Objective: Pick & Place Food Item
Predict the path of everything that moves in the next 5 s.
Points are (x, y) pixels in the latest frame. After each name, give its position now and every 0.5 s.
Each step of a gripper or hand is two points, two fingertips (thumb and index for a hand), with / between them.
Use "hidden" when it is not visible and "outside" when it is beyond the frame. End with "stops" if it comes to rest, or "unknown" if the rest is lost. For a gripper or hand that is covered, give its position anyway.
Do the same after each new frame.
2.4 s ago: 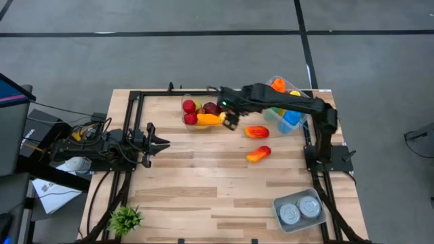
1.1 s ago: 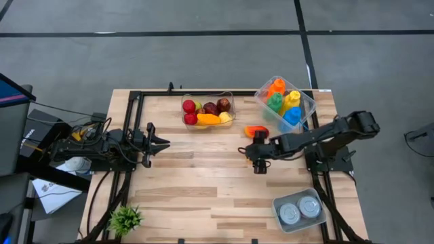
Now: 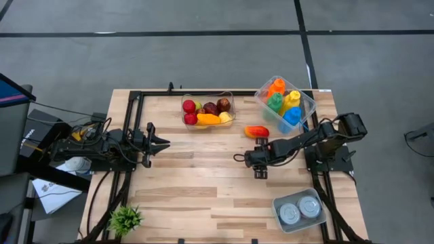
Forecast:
red-yellow mango: hidden hidden (259, 239) (251, 240) (238, 227) (216, 155) (215, 102) (210, 94) (207, 94) hidden hidden
robot's right gripper: (254, 162)/(254, 156) (226, 181)/(226, 173) outside outside outside (201, 164)/(204, 154) (208, 95)/(213, 89) (197, 96)/(200, 89) (194, 98)/(197, 92) (196, 102)/(199, 95) (196, 104)/(199, 95)

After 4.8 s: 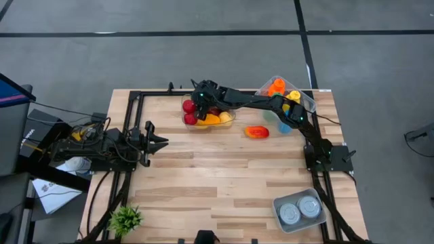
robot's right gripper: (196, 103)/(199, 95) (194, 102)/(198, 92) (216, 105)/(215, 94) (222, 97)/(225, 87) (210, 86)/(215, 77) (213, 96)/(216, 86) (211, 93)/(215, 83) (241, 103)/(244, 92) (257, 127)/(259, 115) (254, 137)/(255, 121) (256, 139)/(256, 125)

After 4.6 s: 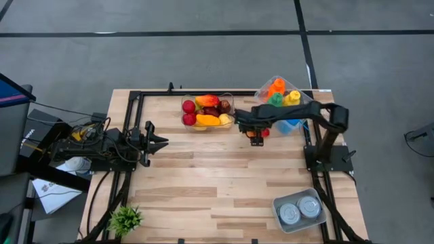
red-orange mango: (256, 132) (256, 132) (251, 148) (248, 194) (261, 240) (233, 226) (211, 180) (205, 136) (213, 104) (220, 99) (221, 105)
robot's right gripper: (255, 136)/(255, 121) (255, 139)/(255, 126) (243, 147)/(244, 138) (252, 211)/(242, 196) outside (232, 238)/(225, 222) (207, 191)/(205, 175) (198, 143)/(202, 129) (211, 102)/(218, 92) (214, 105)/(220, 96) (216, 110)/(221, 101)

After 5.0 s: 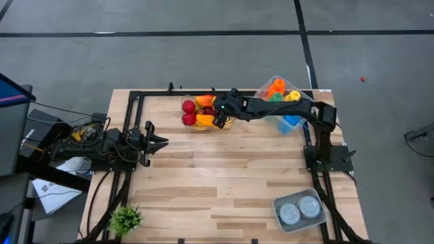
robot's right gripper: (216, 110)/(221, 101) (217, 112)/(222, 102) (218, 114)/(223, 103) (216, 117)/(222, 102) (239, 109)/(245, 92) (287, 119)/(287, 117) (286, 130)/(286, 129) (294, 142)/(294, 142) (280, 153)/(280, 153) (272, 144)/(272, 144) (272, 145)/(272, 145)

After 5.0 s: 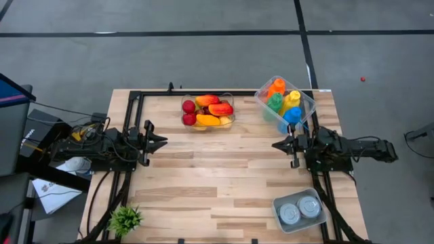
hand on the left: outside outside outside outside outside outside outside (1, 230)/(9, 227) (0, 229)/(11, 222) (0, 228)/(12, 218) (0, 228)/(12, 218)

